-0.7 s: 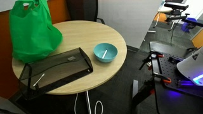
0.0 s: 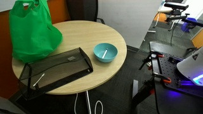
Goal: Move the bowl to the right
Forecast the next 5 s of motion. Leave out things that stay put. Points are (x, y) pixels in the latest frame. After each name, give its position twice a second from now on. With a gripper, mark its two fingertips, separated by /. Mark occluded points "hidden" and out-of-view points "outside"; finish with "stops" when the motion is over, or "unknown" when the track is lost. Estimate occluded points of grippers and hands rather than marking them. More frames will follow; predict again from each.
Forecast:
teal bowl: (106, 53) (106, 53) (106, 53) (106, 53) (106, 53) (107, 51) (111, 47) (114, 39) (117, 35) stops
white marker: (105, 54) (105, 54) (105, 54) (105, 54) (105, 54) (107, 52) (112, 48) (116, 40) (118, 37) stops
gripper: outside (144, 21)/(148, 31) (121, 39)/(121, 52) (113, 48)/(113, 60) (112, 55)/(112, 63) (111, 59)/(111, 60) (111, 55)/(111, 56) (111, 44)/(111, 45) (111, 39)/(111, 39) (112, 40)/(111, 40) (112, 40)/(110, 41)

